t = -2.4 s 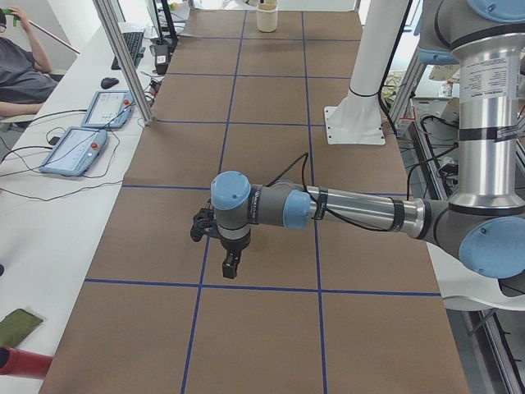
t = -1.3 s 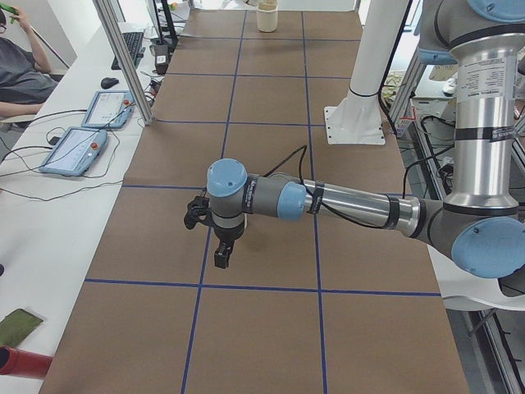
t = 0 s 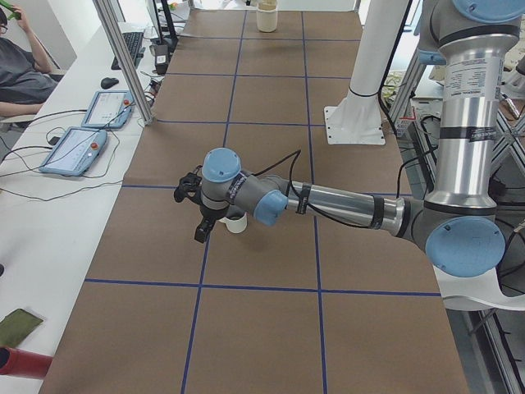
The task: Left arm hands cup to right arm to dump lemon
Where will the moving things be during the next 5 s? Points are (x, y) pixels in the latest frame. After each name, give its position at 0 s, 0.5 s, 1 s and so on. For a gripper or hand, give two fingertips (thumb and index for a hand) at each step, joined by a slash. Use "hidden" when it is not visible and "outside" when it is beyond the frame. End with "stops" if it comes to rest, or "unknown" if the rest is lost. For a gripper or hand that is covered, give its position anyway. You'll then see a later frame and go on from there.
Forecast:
white cup with handle: (235, 222) (235, 222) (235, 222) (235, 222) (235, 222) (236, 214) (233, 196) (223, 164) (213, 131) (207, 105) (205, 88)
robot's left gripper: (204, 238)/(218, 215) (219, 232)/(227, 210) (224, 232)/(230, 211) (229, 226)/(231, 218) (231, 223)/(233, 218) (233, 219)/(233, 218) (233, 201)/(233, 201) (221, 169)/(221, 168) (214, 133)/(214, 132) (207, 106)/(207, 105) (210, 88)/(210, 87)
robot's right gripper: (248, 5)/outside (248, 15)/(243, 9) (248, 17)/(243, 11) (248, 17)/(244, 11) (249, 17)/(244, 11) (248, 17)/(243, 11) (243, 16)/(234, 10) (236, 17)/(226, 11) (230, 36)/(220, 29) (225, 56)/(214, 44) (228, 69)/(217, 55)

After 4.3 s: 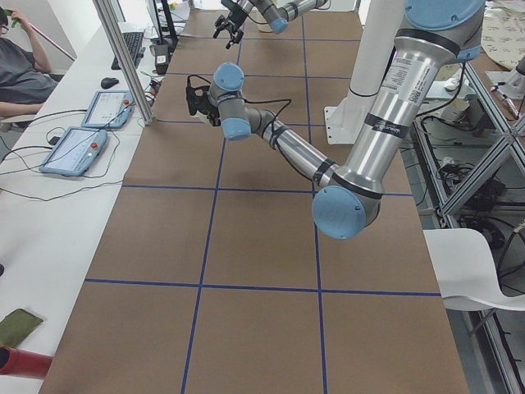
white cup with handle: (208, 114) (206, 96) (206, 83) (209, 79) (213, 77) (215, 75) (218, 74) (219, 75) (220, 74) stops
robot's left gripper: (210, 118)/(209, 117) (207, 96)/(207, 95) (214, 83)/(213, 83) (217, 79)/(217, 79) (220, 80)/(219, 79) (223, 76)/(223, 75) (224, 77)/(224, 76) (225, 78)/(225, 77) (226, 76)/(226, 75) (228, 75)/(228, 74) (230, 74)/(230, 73)
robot's right gripper: (226, 48)/(215, 38) (226, 63)/(215, 50) (228, 75)/(218, 60) (228, 79)/(218, 64) stops

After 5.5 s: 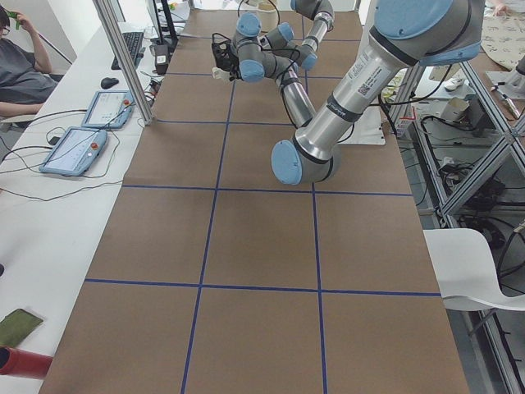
white cup with handle: (224, 73) (224, 73) hidden hidden (209, 33) (223, 21) (239, 13) (254, 10) (265, 7) (267, 4) hidden
robot's left gripper: (232, 74)/(232, 73) (235, 77)/(232, 66) (227, 81)/(224, 61) (206, 114)/(208, 92) (188, 158)/(198, 138) (186, 168)/(198, 149) stops
robot's right gripper: (230, 79)/(220, 63) (229, 79)/(220, 64) (227, 75)/(218, 61) (216, 62)/(210, 48) (210, 48)/(206, 38) (223, 29)/(220, 21) (243, 20)/(240, 12) (259, 15)/(255, 8) (268, 9)/(266, 7) outside/(269, 4) outside/(266, 1)

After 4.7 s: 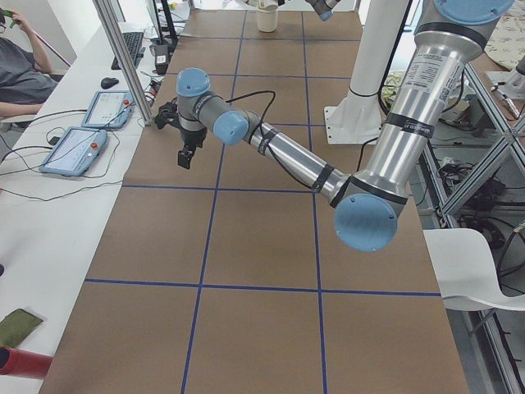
robot's right gripper: outside/(267, 3) outside outside outside outside outside outside outside outside outside (259, 4)/(255, 2)

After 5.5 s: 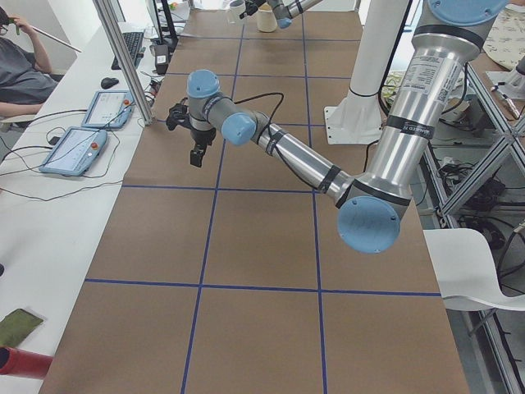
white cup with handle: (236, 11) (217, 19) (210, 39) (212, 51) (215, 62) (217, 72) stops
green-handled reacher stick: (41, 31) (39, 32) (35, 36) (32, 38) (29, 41) (27, 44) (31, 50) (35, 57) (37, 59) (34, 54) (33, 51)
person's hand: (15, 22)/(11, 18) (13, 21)/(9, 17) (13, 20)/(10, 15) (14, 22)/(11, 17) (16, 25)/(12, 18) (18, 29)/(15, 23) (25, 45)/(23, 45) (32, 62)/(32, 66) (36, 72)/(38, 80) outside outside
robot's left gripper: (198, 165)/(208, 145) (208, 134)/(212, 113) (224, 95)/(223, 75) (225, 86)/(220, 66) (221, 84)/(216, 66) (224, 84)/(218, 65) (226, 85)/(221, 67) (226, 82)/(223, 70) (226, 81)/(224, 71) stops
robot's right gripper: (240, 16)/(233, 12) (220, 25)/(213, 19) (210, 53)/(204, 43) (207, 69)/(202, 56) (214, 77)/(209, 63) (219, 80)/(213, 66) stops

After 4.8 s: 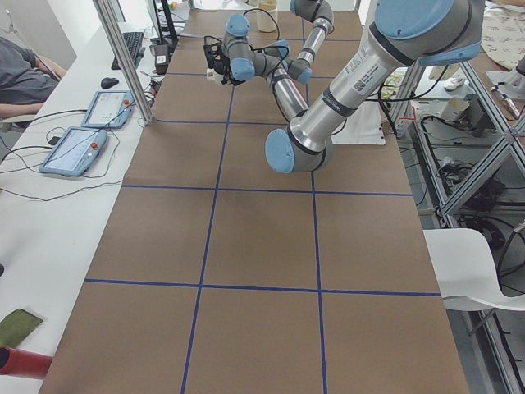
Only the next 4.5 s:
white cup with handle: (219, 74) (219, 74) (219, 74) (219, 74) (219, 75) (219, 75) (218, 75) (217, 76) (215, 78) (209, 89)
robot's left gripper: (226, 79)/(224, 74) (225, 77)/(225, 76) (225, 77)/(225, 76) (225, 78)/(224, 78) (224, 78)/(224, 78) (223, 79)/(223, 78) (223, 79)/(222, 78) (222, 80)/(222, 79) (219, 81)/(219, 80) (212, 93)/(212, 92)
robot's right gripper: (222, 82)/(216, 66) (223, 82)/(217, 66) (224, 83)/(218, 66) (225, 81)/(219, 64) (227, 81)/(221, 64) (235, 79)/(229, 63) (241, 81)/(234, 64) (235, 74)/(229, 58) (215, 62)/(210, 47) (206, 50)/(202, 37)

